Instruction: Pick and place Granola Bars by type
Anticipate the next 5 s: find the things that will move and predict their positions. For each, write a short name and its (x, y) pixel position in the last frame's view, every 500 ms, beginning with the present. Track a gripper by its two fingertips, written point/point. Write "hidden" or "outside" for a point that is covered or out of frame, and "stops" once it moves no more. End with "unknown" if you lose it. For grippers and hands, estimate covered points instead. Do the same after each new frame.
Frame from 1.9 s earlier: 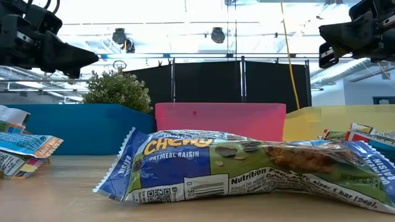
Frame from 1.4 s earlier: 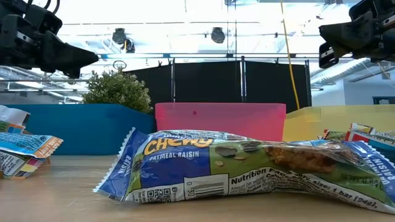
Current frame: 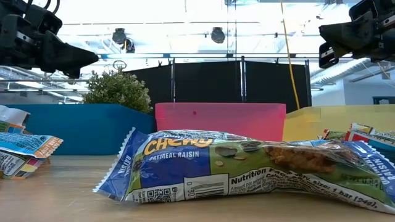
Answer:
robot's left gripper: (97, 58)/(94, 56) (97, 58)/(94, 56) (97, 58)/(94, 56) (97, 58)/(94, 56) (97, 58)/(94, 56) (98, 50)/(95, 47) (91, 16)/(86, 10) (53, 38)/(50, 33) outside outside outside
robot's right gripper: (320, 45)/(320, 45) (320, 45)/(320, 45) (320, 45)/(320, 45) (320, 45)/(320, 45) (320, 44)/(320, 44) (320, 38)/(320, 38) (318, 27)/(318, 27) (317, 31)/(317, 31) (312, 28)/(312, 28) (307, 42)/(307, 42) (307, 42)/(307, 42)

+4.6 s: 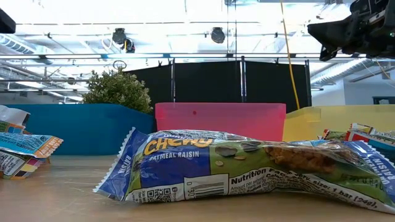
white and green granola bar: (5, 117) (5, 117) (5, 116) (5, 116) (13, 92) (28, 51) (81, 71) hidden hidden hidden hidden
orange and green granola bar: (17, 147) (17, 147) (17, 147) (17, 147) (23, 146) (26, 145) stops
robot's left gripper: outside outside outside outside outside outside (63, 75)/(61, 75) (65, 125)/(63, 125) (66, 128)/(58, 129) (118, 44)/(111, 41) outside

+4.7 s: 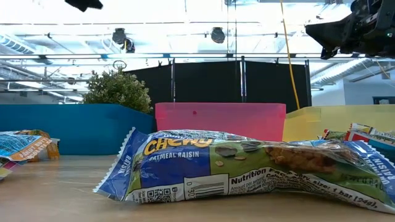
teal granola bar: hidden hidden hidden hidden hidden hidden hidden hidden hidden (349, 15) (339, 121)
robot's left gripper: (102, 4)/outside (94, 28)/(94, 28) (101, 51)/(100, 51) (106, 54)/(104, 55) (105, 54)/(104, 54) (105, 56)/(103, 57) stops
robot's right gripper: (304, 43)/(304, 43) (301, 52)/(301, 52) (290, 51)/(290, 51) (273, 12)/(273, 12) (369, 26)/(366, 27) outside outside outside outside (352, 43)/(350, 46) (341, 123)/(340, 123)

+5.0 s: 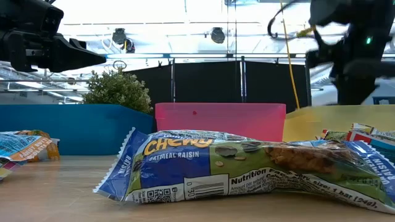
robot's left gripper: (105, 58)/(104, 58) (105, 58)/(104, 58) (105, 58)/(104, 58) (105, 58)/(104, 58) (106, 51)/(105, 51) (105, 44)/(104, 43) (107, 35)/(105, 33) (83, 8)/(79, 5) (22, 39)/(15, 35) outside outside
robot's right gripper: (341, 123)/(340, 123) (356, 154)/(356, 153) (355, 155)/(353, 153) (347, 117)/(343, 117) outside (333, 3)/(333, 3) (315, 22)/(315, 22) (316, 21)/(316, 21) stops

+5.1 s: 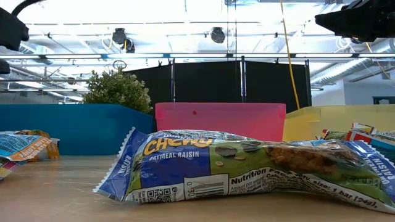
orange and green granola bar: (26, 145) (27, 145) (16, 144) (30, 58) (77, 46) hidden hidden hidden hidden hidden hidden
robot's left gripper: outside outside outside outside (43, 64)/(40, 63) (82, 106)/(80, 107) (60, 133)/(57, 133) (68, 106)/(47, 108) (111, 12)/(104, 6) (113, 47)/(112, 47) (115, 64)/(115, 64)
robot's right gripper: (316, 18)/(316, 18) (316, 18)/(316, 18) (316, 18)/(316, 18) (316, 18)/(316, 18) (316, 18)/(316, 18) (316, 18)/(316, 18) (316, 18)/(316, 18) (316, 20)/(316, 20) (316, 22)/(316, 22) (315, 25)/(315, 25) (299, 37)/(299, 37)

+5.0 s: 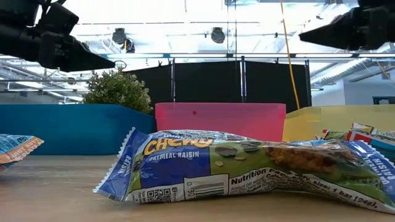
green granola bar with red ends: (359, 139) (359, 139) (359, 139) (359, 139) (359, 140) (367, 136) (371, 121) (361, 56) hidden hidden hidden
red and white wrapped bar: (379, 141) (379, 141) (379, 141) (379, 141) (383, 142) (389, 143) stops
robot's left gripper: (115, 64)/(115, 64) (117, 61)/(116, 62) (115, 58)/(113, 57) (115, 46)/(114, 45) (115, 46)/(113, 45) (114, 52)/(112, 51) (114, 54)/(112, 53) (113, 58)/(111, 57) (113, 59)/(111, 57) (112, 62)/(110, 60) (109, 69)/(108, 68)
robot's right gripper: (299, 37)/(299, 37) (272, 39)/(272, 39) (387, 84)/(368, 83) outside outside outside outside outside (376, 54)/(374, 54) (376, 125)/(374, 124) (374, 136)/(366, 132)

